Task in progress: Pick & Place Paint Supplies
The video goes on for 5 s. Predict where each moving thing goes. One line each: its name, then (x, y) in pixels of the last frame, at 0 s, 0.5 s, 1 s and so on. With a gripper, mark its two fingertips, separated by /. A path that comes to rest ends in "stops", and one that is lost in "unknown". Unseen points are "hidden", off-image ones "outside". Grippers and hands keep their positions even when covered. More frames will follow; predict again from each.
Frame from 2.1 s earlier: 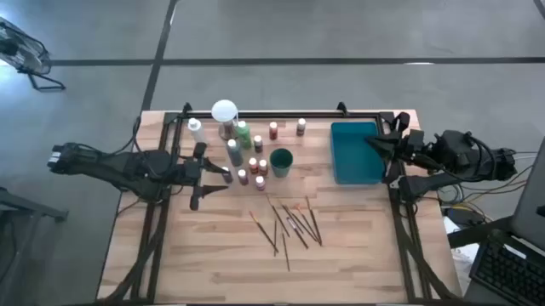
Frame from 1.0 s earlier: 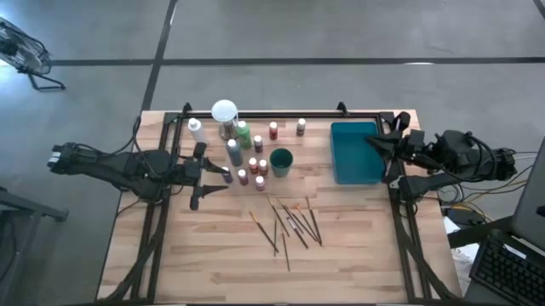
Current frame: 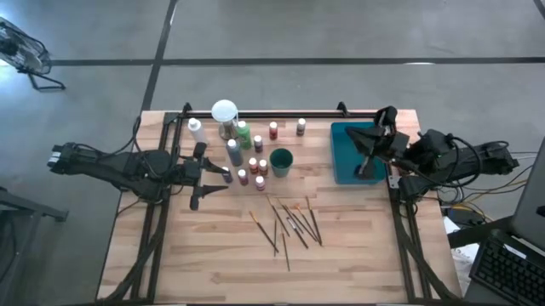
robot's left gripper: (230, 173)/(229, 187) (231, 171)/(229, 185) (232, 174)/(231, 187) (231, 162)/(233, 175) (229, 155)/(233, 168) stops
robot's right gripper: (346, 127)/(346, 127) (355, 117)/(355, 117) (336, 136)/(340, 127) (318, 176)/(322, 170) (304, 192)/(311, 187) (301, 195)/(308, 190) (305, 198)/(312, 194) (305, 198)/(310, 195) stops

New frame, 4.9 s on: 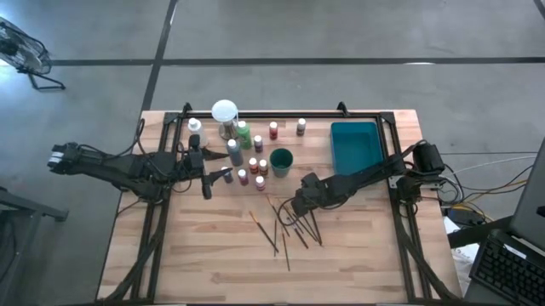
dark paintbrush with brown bristles: (314, 221) (314, 219) (318, 212) (309, 181) (290, 152) (275, 143) (277, 144) (280, 149) (280, 152) (278, 156) (278, 157)
robot's right gripper: (305, 198)/(308, 197) (307, 198)/(307, 198) (307, 190)/(307, 190) (301, 157)/(301, 157) (280, 134)/(280, 134) (268, 122)/(268, 122) (273, 128)/(273, 128) (276, 132)/(276, 132) (273, 138)/(273, 138) (271, 143)/(271, 143) (271, 143)/(271, 143)

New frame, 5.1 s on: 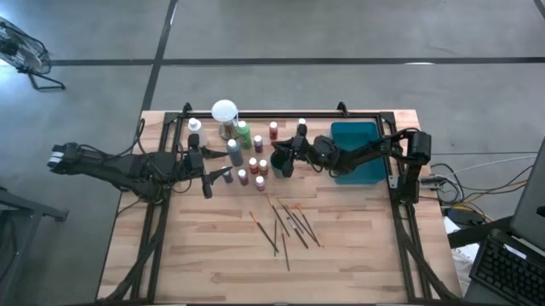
robot's right gripper: (271, 143)/(271, 143) (273, 143)/(276, 136) (287, 146)/(289, 137) (302, 167)/(304, 161) (304, 182)/(307, 176) (300, 191)/(303, 185) (308, 188)/(311, 182) (310, 199)/(313, 195) (306, 200)/(310, 195) (304, 203)/(309, 197) (302, 205)/(307, 201)

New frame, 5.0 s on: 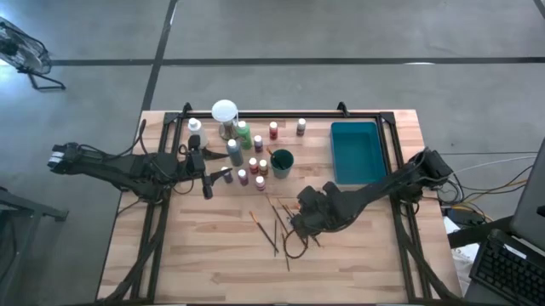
paintbrush with orange fan bristles: (308, 225) (308, 225) (308, 225) (308, 225) (308, 225) (308, 225) (308, 225) (308, 225) (311, 221) (314, 216) (313, 202)
robot's right gripper: (302, 205)/(307, 201) (288, 207)/(296, 200) (292, 211)/(299, 203) (293, 210)/(299, 203) (292, 210)/(299, 202) (294, 209)/(299, 203) (296, 205)/(300, 201) (298, 202)/(300, 200) (299, 200)/(299, 200) (303, 194)/(303, 194) (301, 183)/(301, 183)

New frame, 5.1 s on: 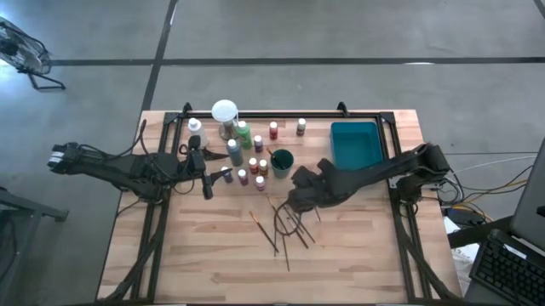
paintbrush with orange fan bristles: (313, 199) (304, 172) (293, 157) (283, 146) (282, 150) (281, 153) stops
robot's right gripper: (302, 179)/(302, 179) (292, 154)/(292, 154) (282, 136)/(282, 136) (277, 129)/(277, 129) (274, 134)/(274, 134) (272, 142)/(272, 142) (272, 145)/(272, 144) (273, 146)/(273, 144) (269, 147)/(272, 139) (269, 143)/(272, 135) (291, 149)/(292, 145)

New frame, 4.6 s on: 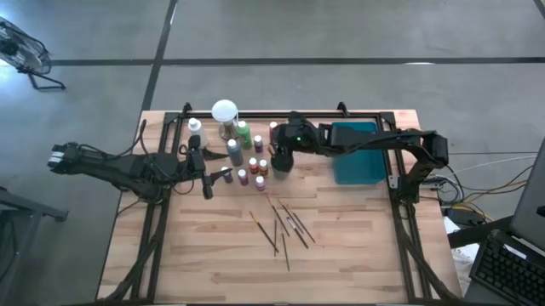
robot's left gripper: (229, 156)/(232, 168) (229, 156)/(232, 169) (228, 162)/(230, 174) (226, 177)/(226, 189) (235, 199)/(232, 210) (241, 209)/(236, 220) (247, 205)/(241, 214) (251, 205)/(245, 214) (252, 204)/(245, 213) (254, 208)/(246, 216) (254, 211)/(246, 218)
robot's right gripper: (270, 143)/(273, 136) (298, 153)/(299, 151) (310, 168)/(311, 166) (305, 184)/(305, 184) (307, 181)/(307, 181) (309, 180)/(309, 180) (310, 178)/(310, 178) stops

